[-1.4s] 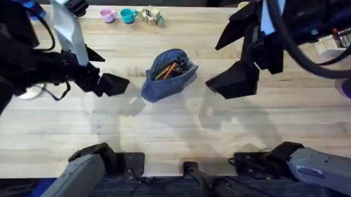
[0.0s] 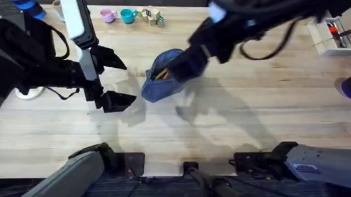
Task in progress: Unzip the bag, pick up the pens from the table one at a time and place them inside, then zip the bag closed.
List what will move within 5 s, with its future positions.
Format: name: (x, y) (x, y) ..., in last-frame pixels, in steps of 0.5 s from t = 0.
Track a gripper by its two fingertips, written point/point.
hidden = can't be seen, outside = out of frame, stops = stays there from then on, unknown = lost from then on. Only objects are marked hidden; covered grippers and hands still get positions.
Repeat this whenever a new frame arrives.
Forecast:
robot's left gripper: (127, 69)/(136, 95) (127, 69)/(136, 95) (119, 70)/(129, 94) (121, 72)/(129, 95) (120, 73)/(128, 96) (120, 73)/(127, 95) (119, 72)/(127, 95) (123, 71)/(131, 93) (142, 73)/(148, 97) (146, 68)/(154, 89) (150, 74)/(155, 85)
robot's right gripper: (168, 68)/(187, 47) (143, 69)/(166, 51) (136, 66)/(160, 48) (131, 81)/(153, 61) (130, 79)/(150, 62) (147, 72)/(147, 72) (148, 72)/(148, 72) (144, 68)/(144, 68) (148, 64)/(148, 63) stops

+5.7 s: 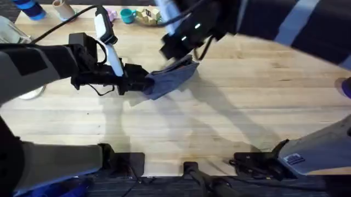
robot's left gripper: (155, 80)/(155, 80) (155, 80)/(155, 80) (155, 80)/(155, 80) (151, 72)/(158, 90) (141, 76)/(150, 93) (127, 55)/(139, 76) (116, 60)/(127, 85) (116, 57)/(126, 84) stops
robot's right gripper: (169, 53)/(169, 53) (195, 38)/(195, 38) (181, 41)/(207, 26) (183, 50)/(208, 35) (170, 64)/(194, 52) (158, 82)/(184, 64) (157, 87)/(182, 72) (150, 90)/(174, 75) (144, 90)/(169, 79) (147, 86)/(162, 80) (155, 78)/(155, 78)

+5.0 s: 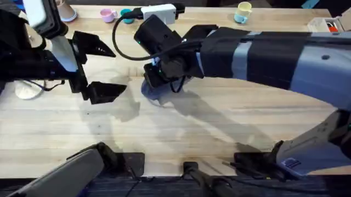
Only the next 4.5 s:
robot's left gripper: (116, 56)/(127, 84) (116, 56)/(127, 84) (120, 58)/(130, 84) (142, 64)/(146, 86) (150, 67)/(152, 86) (152, 75)/(152, 75) stops
robot's right gripper: (155, 78)/(155, 78) (154, 72)/(154, 72) (155, 67)/(155, 67) (154, 66)/(154, 66) (153, 66)/(154, 66) (154, 65)/(154, 65) (173, 54)/(173, 54) (195, 48)/(195, 48) (211, 49)/(211, 49) (220, 53)/(220, 53)

